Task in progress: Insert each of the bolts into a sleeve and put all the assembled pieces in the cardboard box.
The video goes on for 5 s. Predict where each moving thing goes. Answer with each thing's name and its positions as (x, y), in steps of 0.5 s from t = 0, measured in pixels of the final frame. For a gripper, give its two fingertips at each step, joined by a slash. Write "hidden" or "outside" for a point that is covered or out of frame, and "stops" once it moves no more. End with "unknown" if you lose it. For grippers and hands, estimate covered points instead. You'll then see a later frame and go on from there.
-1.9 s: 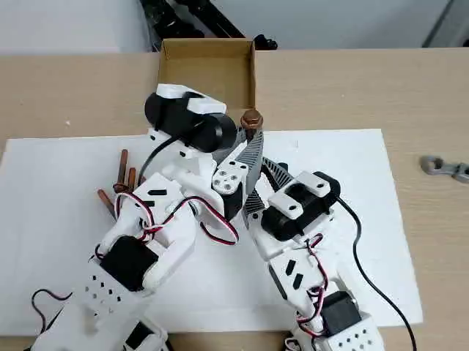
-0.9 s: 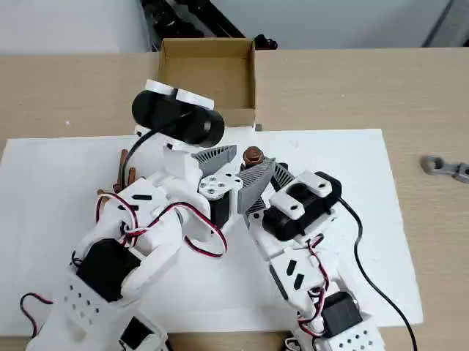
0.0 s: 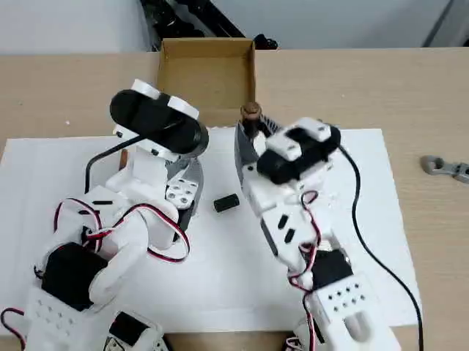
rusty bolt: (251, 118) (237, 69) hidden hidden hidden hidden hidden hidden hidden (234, 75) (234, 75)
black sleeve: (251, 129) (237, 78) (228, 59) (225, 71) hidden hidden hidden hidden hidden (232, 82) (232, 82)
left gripper: (192, 159)/(198, 159) (186, 178)/(193, 181) (185, 180)/(192, 183) (185, 181)/(192, 184) (185, 182)/(192, 185) (185, 182)/(192, 185) (163, 177)/(173, 179) (140, 173)/(155, 174) (117, 168)/(136, 168) (112, 173)/(130, 174) (110, 172)/(127, 174)
right gripper: (239, 124)/(260, 116) (229, 78)/(247, 73) (218, 56)/(236, 53) (217, 69)/(234, 66) (217, 72)/(239, 71) (218, 69)/(248, 69) (223, 93)/(251, 91) (227, 117)/(254, 114) (231, 140)/(256, 137) (238, 166)/(261, 161) (243, 180)/(265, 174)

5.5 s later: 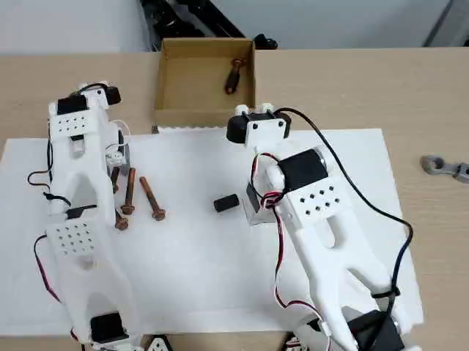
rusty bolt: (116, 173) (114, 170) (113, 167) (107, 153) (128, 170) (141, 179) (146, 188) stops
left gripper: (108, 170)/(125, 173) (108, 168)/(122, 172) (108, 167)/(119, 171) (100, 153)/(108, 160) (117, 168)/(119, 177) (130, 176)/(130, 185) (136, 184)/(137, 192) (133, 189)/(135, 192) (128, 192)/(131, 189) (122, 196)/(127, 186) (124, 198)/(129, 189)

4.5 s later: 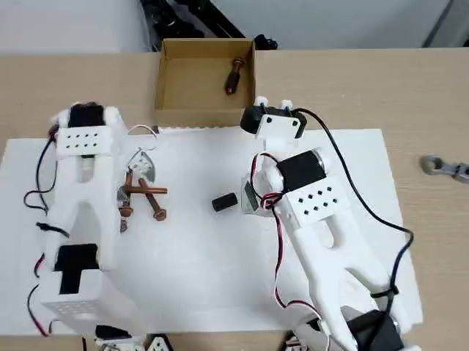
rusty bolt: (144, 190) (144, 190) (140, 193) (138, 195) (133, 199) (121, 161) (99, 107) (90, 113) (82, 118) (78, 121) (78, 121)
rusty bolt: (152, 200) (152, 200) (145, 204) (139, 207) stops
left gripper: (122, 196)/(127, 186) (124, 198)/(129, 189) (126, 198)/(134, 189) (128, 198)/(137, 189) (124, 198)/(133, 190) (114, 157)/(122, 151) (95, 117)/(105, 116) (86, 122)/(98, 121) (78, 128)/(92, 127) (75, 130)/(89, 129) (75, 130)/(89, 129)
right gripper: (245, 184)/(268, 181) (245, 183)/(268, 180) (245, 183)/(267, 179) (245, 183)/(267, 179) (245, 183)/(267, 179) (243, 178)/(266, 175) (230, 178)/(251, 167) (227, 188)/(243, 173) (223, 198)/(235, 180) (223, 205)/(228, 185) (225, 208)/(223, 190)

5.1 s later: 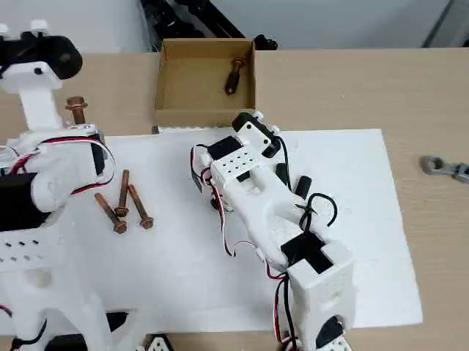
rusty bolt: (78, 121) (78, 121) (81, 120) (111, 98) (127, 77) (176, 60) (211, 69) (210, 76) (219, 87) (234, 96) (237, 98)
black sleeve: (223, 201) (225, 203) hidden (230, 141) (236, 156) (230, 155) (236, 150) (239, 149) (240, 148) (240, 148) hidden
left gripper: (75, 130)/(89, 129) (75, 130)/(89, 129) (76, 129)/(91, 128) (105, 113)/(122, 113) (121, 88)/(139, 87) (168, 69)/(188, 71) (203, 74)/(222, 77) (204, 83)/(223, 84) (213, 93)/(231, 96) (227, 99)/(244, 103) (230, 99)/(247, 102)
right gripper: (225, 209)/(222, 191) (226, 211)/(221, 196) (212, 169)/(223, 159) (218, 148)/(240, 140) (223, 158)/(246, 148) (218, 155)/(239, 146) (223, 150)/(244, 140) (226, 147)/(247, 138) stops

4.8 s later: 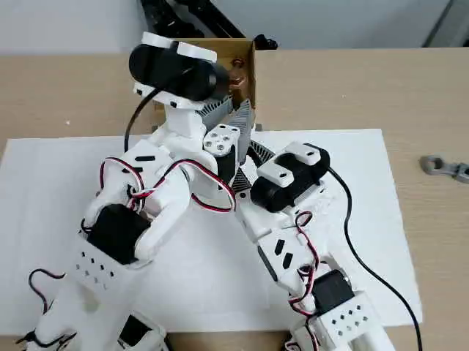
rusty bolt: (238, 97) (234, 100) (232, 105) (230, 110) (228, 118) (236, 118) (241, 130) (244, 138) (243, 109) (236, 71) (231, 53)
black sleeve: hidden hidden hidden (239, 148) (239, 148) hidden hidden (246, 148) (243, 119) (236, 79) (229, 62)
left gripper: (231, 97)/(248, 100) (228, 102)/(245, 105) (226, 107)/(243, 110) (224, 112)/(241, 115) (222, 117)/(240, 121) (230, 121)/(246, 126) (232, 127)/(255, 134) (201, 111)/(234, 118) (155, 109)/(177, 113) (136, 122)/(149, 124) (125, 130)/(137, 132)
right gripper: (226, 148)/(248, 138) (226, 148)/(248, 139) (226, 148)/(247, 140) (226, 149)/(247, 140) (226, 150)/(247, 141) (228, 151)/(250, 142) (230, 151)/(252, 143) (232, 146)/(254, 138) (232, 116)/(253, 110) (225, 78)/(245, 74) (219, 62)/(238, 59)

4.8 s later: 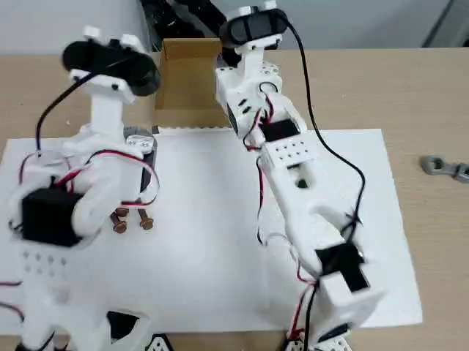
rusty bolt: (231, 53) hidden hidden (202, 94) stops
black sleeve: (231, 59) (227, 68) (220, 81) (207, 99) (204, 102) stops
rusty bolt: (125, 194) (125, 194) (125, 194) (125, 194) (125, 194) (125, 194) (124, 194) (120, 195) (119, 189) (128, 178) (137, 186)
rusty bolt: (111, 212) (111, 212) (111, 212) (111, 212) (111, 212) (111, 212) (109, 213) (101, 218) stops
left gripper: (134, 128)/(147, 130) (111, 134)/(121, 136) (99, 143)/(109, 144) (105, 157)/(121, 157) (109, 169)/(127, 170) (112, 181)/(133, 182) (115, 193)/(134, 193) (112, 199)/(126, 200) (112, 194)/(123, 196) (116, 184)/(124, 189) (123, 188)/(126, 196)
right gripper: (220, 57)/(239, 54) (218, 68)/(236, 65) (217, 77)/(237, 73) (219, 82)/(247, 78) (240, 91)/(267, 89) (262, 101)/(286, 100) (266, 105)/(289, 105) (267, 105)/(290, 105) (267, 105)/(290, 105) (264, 105)/(287, 105) (277, 108)/(300, 107)

